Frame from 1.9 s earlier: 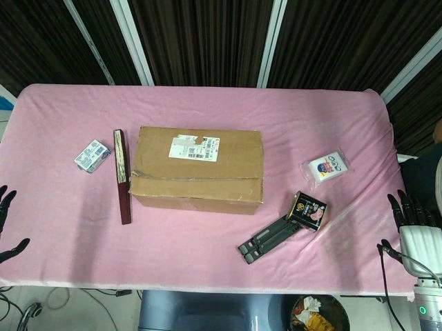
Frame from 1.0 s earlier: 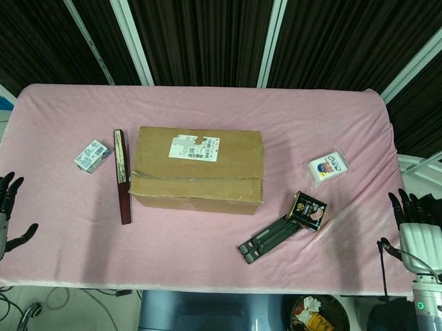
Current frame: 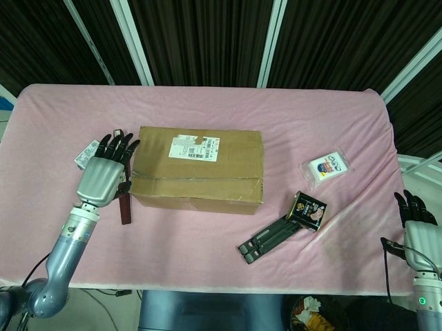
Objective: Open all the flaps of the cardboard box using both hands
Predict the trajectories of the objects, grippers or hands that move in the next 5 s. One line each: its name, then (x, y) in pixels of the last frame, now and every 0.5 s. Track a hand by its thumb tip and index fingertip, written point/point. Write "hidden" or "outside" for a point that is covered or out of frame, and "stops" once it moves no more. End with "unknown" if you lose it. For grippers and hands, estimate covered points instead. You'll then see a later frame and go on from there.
left robot hand: (131, 183)/(139, 141) (145, 177)/(160, 132) (146, 131)/(158, 88) (139, 99)/(146, 54) (117, 106)/(112, 56) (58, 176)/(40, 125) (27, 229)/(7, 181) (30, 229)/(11, 181) (30, 227)/(10, 180) (28, 226)/(7, 179) (28, 225)/(6, 178)
right robot hand: (383, 239)/(395, 193) (383, 239)/(396, 193) (382, 237)/(397, 193) (383, 236)/(400, 192) (385, 231)/(401, 188) (357, 209)/(368, 162) (296, 170)/(296, 122) (252, 146)/(250, 109) (241, 147)/(239, 113) (233, 151)/(232, 118) (225, 154)/(225, 120)

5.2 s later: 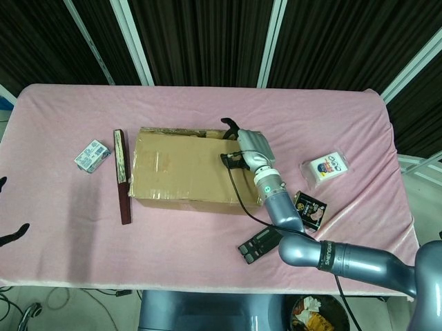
brown cardboard box: (196, 170) (191, 173) (190, 173) (190, 174) (189, 174) (189, 174) (189, 174) (190, 175) (190, 180) (192, 191) (193, 191)
right robot hand: (222, 156)/(222, 120) (201, 164)/(210, 114) (198, 173)/(203, 119) (195, 188)/(189, 131) (188, 204)/(171, 147) (185, 208)/(165, 149) (182, 221)/(158, 162) (198, 226)/(177, 166) (219, 228)/(201, 169) (226, 250)/(200, 192) (238, 244)/(212, 188)

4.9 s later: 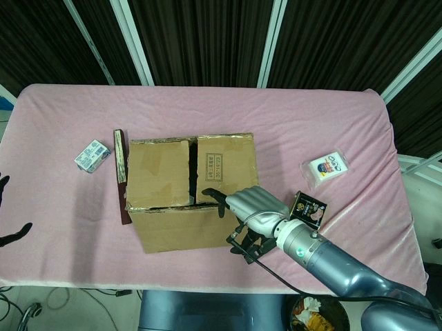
brown cardboard box: (193, 191) (193, 191) (193, 191) (193, 191) (193, 191) (190, 192) (188, 192) stops
left robot hand: (31, 223)/(9, 177) (43, 218)/(32, 172) (77, 188)/(90, 154) (140, 177)/(165, 151) (188, 178)/(210, 160) (185, 181)/(205, 169) (180, 177)/(204, 161) (162, 176)/(186, 156) (133, 179)/(159, 155) (90, 185)/(115, 159) (41, 194)/(66, 167)
right robot hand: (231, 251)/(202, 192) (277, 222)/(260, 171) (355, 208)/(364, 154) (363, 205)/(379, 153) (367, 202)/(387, 150) (368, 201)/(389, 149) (366, 200)/(387, 149) (363, 201)/(384, 150) (360, 203)/(379, 151) (357, 205)/(374, 153) (355, 206)/(371, 155)

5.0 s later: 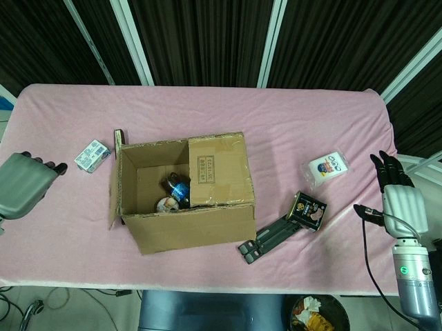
left robot hand: (41, 194)/(66, 167) (34, 207)/(30, 154) (17, 224)/(0, 172) (19, 227)/(0, 177) stops
right robot hand: (355, 206)/(371, 155) (342, 208)/(347, 156) (297, 198)/(287, 148) (221, 205)/(202, 184) (194, 203)/(170, 188) (196, 201)/(170, 186) (208, 191)/(178, 177) (224, 179)/(183, 168) (229, 169)/(191, 159) (240, 164)/(198, 153) (253, 162)/(203, 149)

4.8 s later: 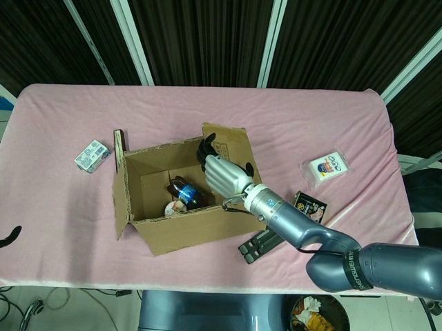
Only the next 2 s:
brown cardboard box: (190, 190) (190, 190) (191, 189) (195, 188) (202, 187)
right robot hand: (249, 164)/(200, 152) (260, 159)/(208, 145) (280, 150)/(226, 137) (314, 143)/(258, 121) (355, 143)/(299, 118)

